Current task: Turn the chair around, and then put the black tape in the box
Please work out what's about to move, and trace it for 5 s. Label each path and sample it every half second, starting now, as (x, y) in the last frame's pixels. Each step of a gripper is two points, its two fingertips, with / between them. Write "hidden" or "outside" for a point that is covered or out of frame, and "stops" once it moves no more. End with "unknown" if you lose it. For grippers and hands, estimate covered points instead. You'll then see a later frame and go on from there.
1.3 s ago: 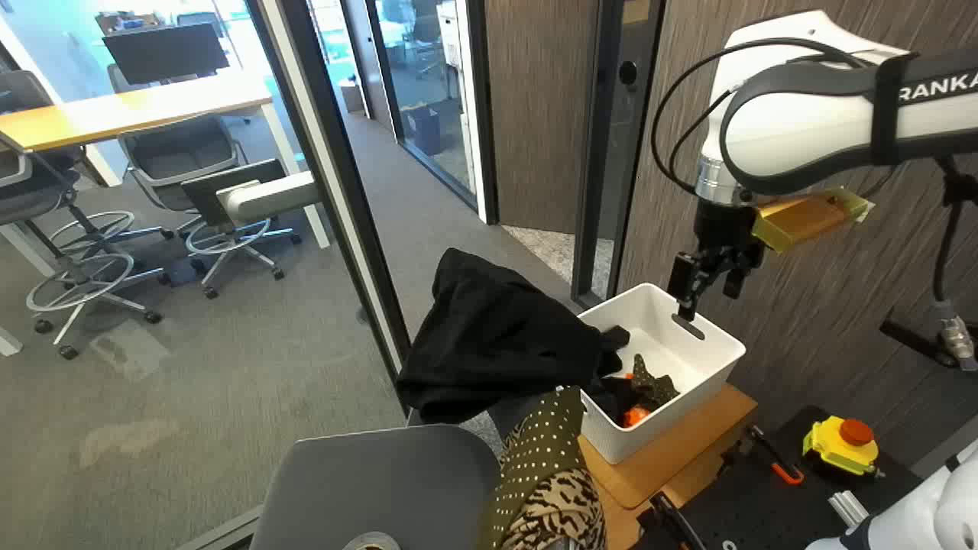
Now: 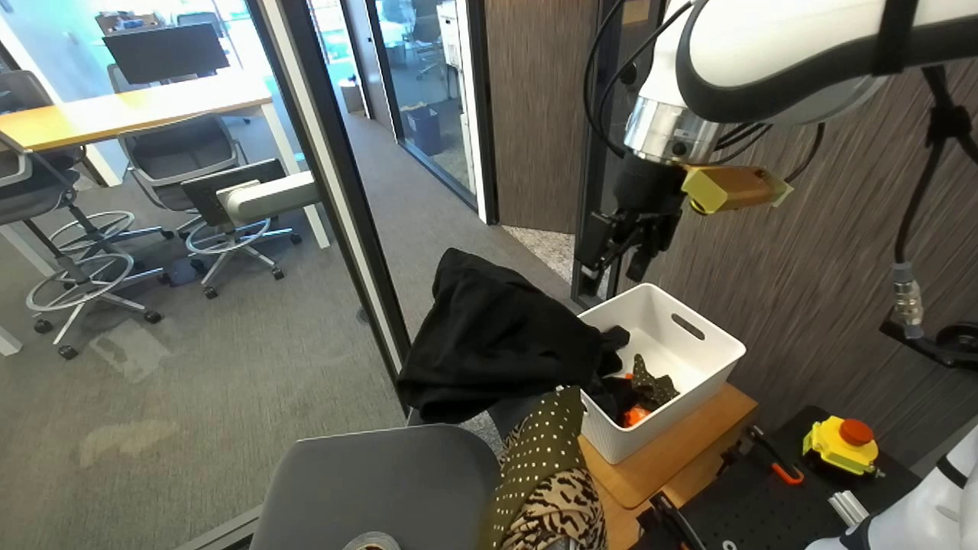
black garment: (492, 342) (492, 342) (492, 342) (492, 342) (494, 345) (503, 357) (513, 370) stops
olive patterned cloth: (546, 484) (546, 484) (546, 484) (546, 485) (546, 488) (543, 499) (538, 510) hidden (537, 510) stops
gripper: (628, 278)/(586, 292) (583, 316)/(534, 326) (579, 364)/(531, 380) (577, 382)/(531, 401) (556, 393)/(535, 403) (561, 424)/(541, 433) (563, 449)/(538, 460) (584, 374)/(535, 397) (653, 194)/(561, 231) (658, 185)/(587, 205) (640, 212)/(589, 219)

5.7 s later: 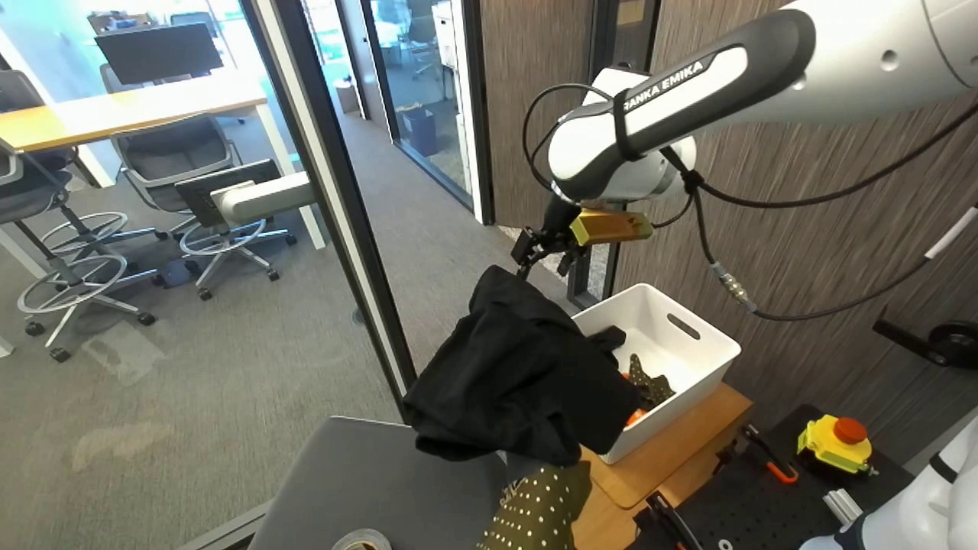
grey swivel chair: (443, 466) (444, 467) (452, 477) (448, 489) (435, 495) (418, 493) (401, 492) stops
black tape roll: (361, 547) (360, 547) (355, 545) (352, 539) (353, 533) (357, 528) (360, 523) stops
black garment: (516, 376) (518, 380) (542, 443) (532, 483) (498, 510) (425, 524) (352, 539) (334, 542) stops
gripper: (560, 273)/(523, 279) (541, 310)/(510, 319) (584, 352)/(559, 359) (612, 388)/(587, 395) (649, 327)/(630, 343) (650, 250)/(632, 271) (572, 252)/(558, 276) (526, 277)/(525, 303) (525, 299)/(531, 328) (501, 349)/(509, 385) (459, 392)/(461, 432)

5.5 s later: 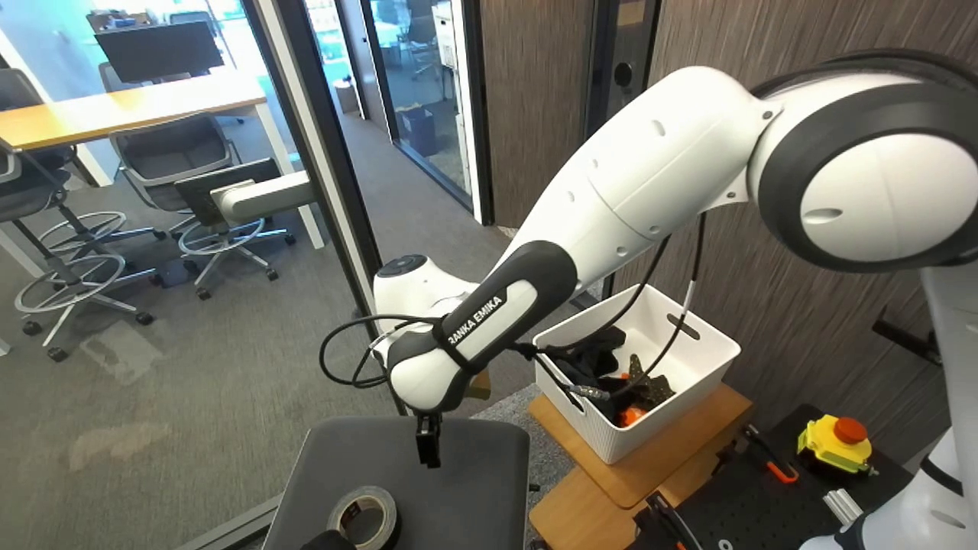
gripper: (436, 422)/(435, 463) (425, 454)/(423, 498) (400, 441)/(392, 484) (394, 446)/(380, 487) (396, 463)/(379, 502) (391, 485)/(371, 524) (387, 490)/(366, 528) (391, 495)/(369, 532) (389, 498)/(373, 525) (386, 501)/(378, 514) (389, 496)/(381, 508)

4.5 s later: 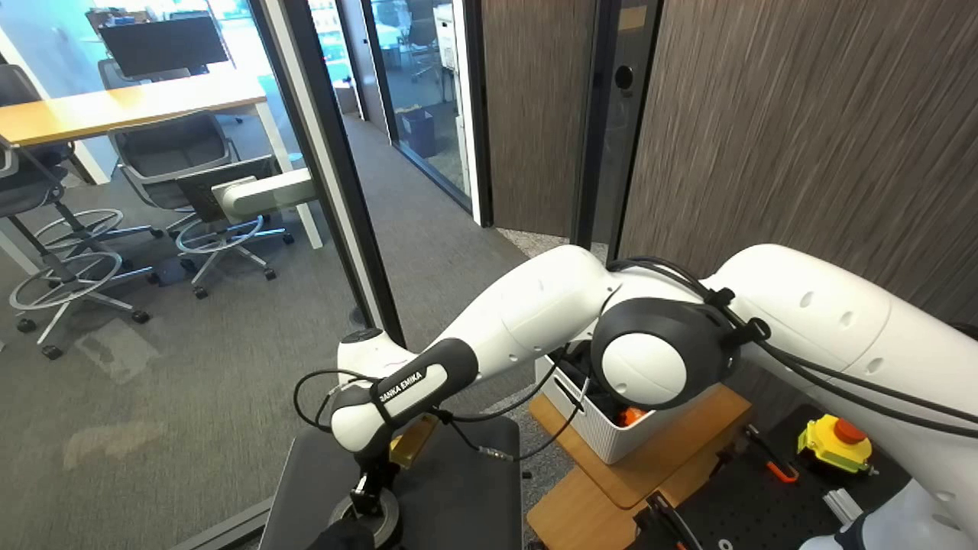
black tape roll: (365, 521) (369, 518) (392, 441) (428, 352) (496, 296) (591, 279) (669, 294) (669, 312) (669, 330) (669, 344) (668, 355)
gripper: (387, 501)/(379, 514) (388, 497)/(380, 510) (412, 421)/(404, 430) (445, 336)/(436, 342) (515, 284)/(507, 290) (611, 268)/(603, 274) (697, 287)/(687, 292) (713, 323)/(702, 327) (697, 335)/(687, 338) (689, 336)/(679, 339) (690, 334)/(672, 339)

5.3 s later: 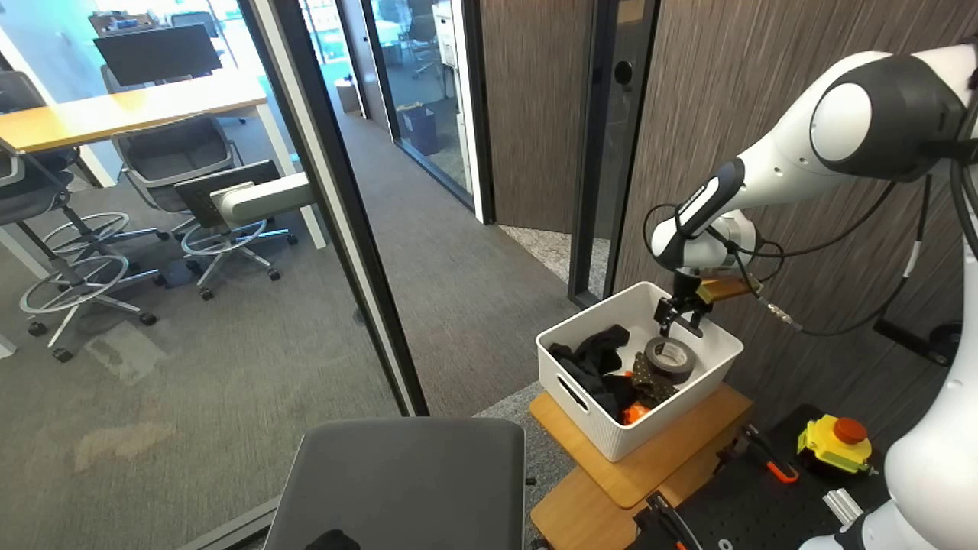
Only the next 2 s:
gripper: (693, 328)/(666, 336) (687, 304)/(657, 312) (679, 271)/(645, 283) (708, 244)/(667, 263) (767, 224)/(720, 248)

